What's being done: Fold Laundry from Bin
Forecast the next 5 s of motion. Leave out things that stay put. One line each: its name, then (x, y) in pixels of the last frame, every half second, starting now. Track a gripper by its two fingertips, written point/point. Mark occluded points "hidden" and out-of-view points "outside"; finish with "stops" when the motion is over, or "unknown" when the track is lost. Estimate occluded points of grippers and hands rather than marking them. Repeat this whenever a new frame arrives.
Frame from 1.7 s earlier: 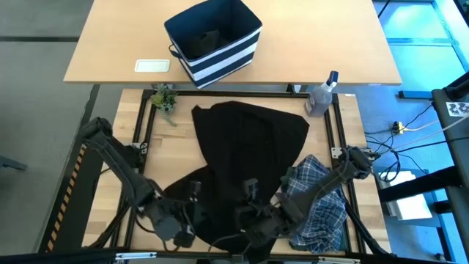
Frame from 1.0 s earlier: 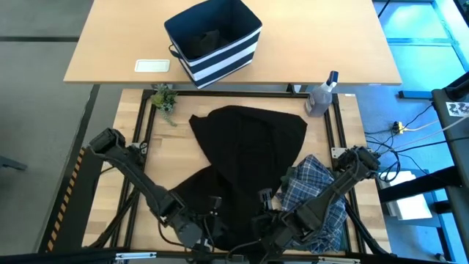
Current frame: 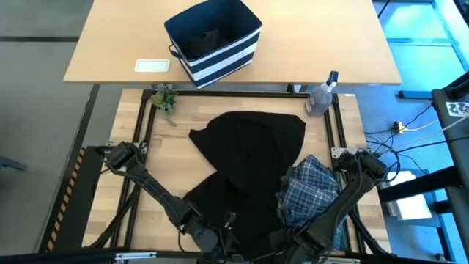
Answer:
black garment: (243, 180) (243, 181) (243, 181) (243, 181) (232, 176) (224, 172) (222, 170) (216, 161) stops
robot's left gripper: (239, 245)/(237, 251) (223, 233)/(221, 244) (212, 220)/(212, 228) (198, 218)/(198, 223) (169, 191)/(170, 196) (193, 213)/(194, 218) (192, 215)/(193, 220) (168, 192)/(169, 196) (172, 182)/(174, 186) (192, 191)/(194, 196) (186, 183)/(187, 186)
robot's right gripper: (275, 233)/(275, 233) (280, 238)/(280, 238) (283, 238)/(283, 237) (281, 242)/(279, 233) (266, 204)/(265, 196) (249, 173)/(249, 168) (255, 150)/(255, 149) (263, 152)/(264, 152) (257, 152)/(257, 152) (255, 135)/(255, 135) (258, 121)/(258, 121)

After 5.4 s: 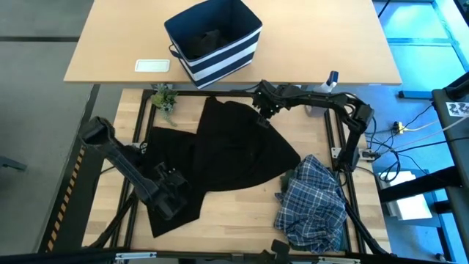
robot's left gripper: (178, 180)/(179, 182) (189, 156)/(193, 162) (209, 118)/(213, 124) (204, 108)/(209, 112) (204, 105)/(208, 109) (210, 106)/(213, 109) (214, 104)/(214, 104) (237, 119)/(237, 119) (250, 153)/(250, 153) (254, 173)/(254, 173) (264, 167)/(263, 173)
robot's right gripper: (261, 114)/(261, 114) (258, 115)/(259, 115) (252, 118)/(252, 118) (247, 122)/(247, 122) (243, 121)/(243, 121) (243, 120)/(243, 120) (244, 118)/(244, 118) (259, 99)/(259, 99) (267, 96)/(268, 95) stops

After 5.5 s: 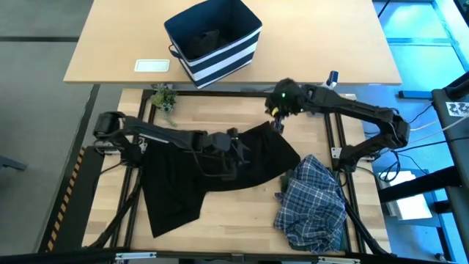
robot's left gripper: (251, 152)/(250, 163) (218, 155)/(220, 164) (211, 172)/(212, 179) (206, 174)/(208, 181) (204, 176)/(206, 183) (202, 176)/(204, 183) (200, 187)/(200, 194) (186, 211)/(186, 218) (182, 213)/(183, 220) (180, 214)/(181, 221) (183, 210)/(182, 217)
robot's right gripper: (266, 111)/(266, 111) (259, 145)/(259, 144) (261, 164)/(259, 156) (260, 166)/(256, 158) (258, 169)/(255, 162) (268, 163)/(268, 163) (270, 153)/(270, 153) (278, 149)/(278, 149) (288, 153)/(288, 153) (292, 157)/(291, 156) (285, 159)/(283, 153)

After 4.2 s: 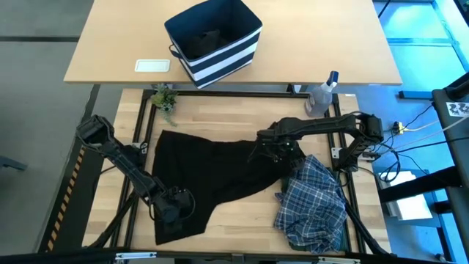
black garment: (217, 175) (215, 174) (215, 173) (215, 173) (217, 171) (222, 162) (224, 158) stops
robot's left gripper: (181, 214)/(181, 220) (181, 210)/(182, 217) (188, 196)/(188, 203) (187, 160)/(190, 167) (182, 153)/(185, 160) (176, 141)/(181, 146) (178, 137)/(183, 141) (175, 126)/(180, 128) (163, 129)/(169, 130) (160, 128)/(165, 129) (184, 124)/(188, 127)
robot's right gripper: (290, 156)/(290, 156) (289, 159)/(288, 156) (273, 147)/(272, 141) (263, 133)/(263, 127) (266, 131)/(266, 126) (275, 115)/(276, 114) (279, 112)/(279, 110) (277, 113)/(278, 111) (276, 113)/(276, 111) (287, 109)/(287, 107) (280, 106)/(281, 104)

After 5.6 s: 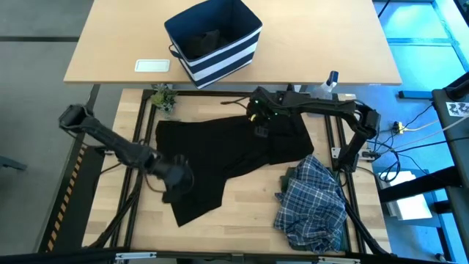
black garment: (222, 154) (222, 154) (222, 154) (222, 154) (222, 154) (222, 157) (223, 161) (224, 167) (225, 173) stops
robot's left gripper: (189, 183)/(189, 187) (189, 200)/(189, 205) (192, 199)/(192, 208) (192, 196)/(194, 209) (190, 195)/(192, 207) (189, 201)/(189, 203) (186, 208)/(186, 208) (192, 219)/(192, 219) (197, 233)/(196, 235) (199, 227)/(197, 238) (190, 191)/(191, 201)

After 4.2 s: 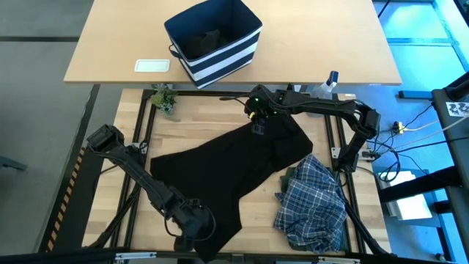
black garment: (225, 175) (225, 175) (224, 174) (220, 168) (214, 160) (215, 157) (217, 154) stops
robot's left gripper: (198, 231)/(197, 237) (191, 207)/(192, 218) (189, 186)/(191, 196) (178, 174)/(181, 182) (169, 156)/(172, 162) (170, 153)/(174, 160) (173, 142)/(178, 148) (197, 152)/(200, 159) (195, 173)/(197, 181) (192, 182)/(193, 190) (184, 181)/(186, 188)
robot's right gripper: (249, 117)/(249, 115) (249, 118)/(249, 115) (256, 126)/(256, 123) (273, 127)/(273, 124) (278, 122)/(279, 120) (284, 118)/(285, 116) (297, 111)/(298, 110) (278, 120)/(279, 118) (281, 155)/(280, 153) (283, 155)/(283, 155) (296, 151)/(296, 151)

